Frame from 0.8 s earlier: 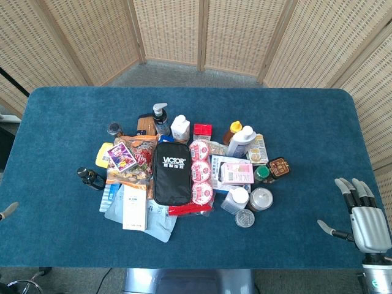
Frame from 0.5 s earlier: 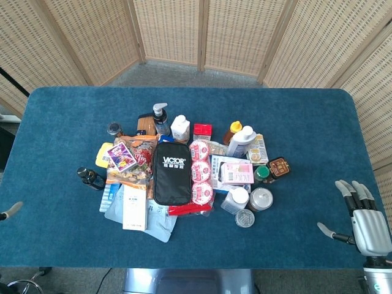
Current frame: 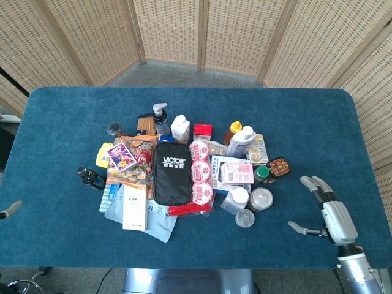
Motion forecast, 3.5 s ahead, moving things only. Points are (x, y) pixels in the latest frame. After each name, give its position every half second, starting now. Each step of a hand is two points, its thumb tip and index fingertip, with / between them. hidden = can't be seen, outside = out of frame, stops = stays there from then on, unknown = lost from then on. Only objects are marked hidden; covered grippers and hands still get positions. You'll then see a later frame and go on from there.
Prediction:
clear square bottle with white cap: (235, 200) (235, 200) (235, 200) (235, 201) (234, 202) (237, 200) (241, 184) (239, 167)
pink carton: (237, 173) (237, 173) (237, 173) (237, 174) (238, 180) (243, 190) (245, 194) (240, 202)
round jar with silver lid: (260, 200) (260, 200) (259, 200) (259, 200) (259, 201) (265, 201) (269, 204) (266, 199)
left robot hand: (21, 202)/(0, 170) (18, 200)/(0, 169) (15, 200)/(0, 168) (16, 199)/(0, 168) (13, 199)/(0, 167) (14, 199)/(0, 168) (17, 201)/(0, 169) (19, 201)/(0, 169)
right robot hand: (289, 222)/(301, 178) (264, 222)/(269, 177) (241, 222)/(241, 175) (233, 217)/(235, 172) (231, 213)/(238, 173) (238, 210)/(245, 179) (242, 194)/(250, 163) (238, 180)/(247, 148)

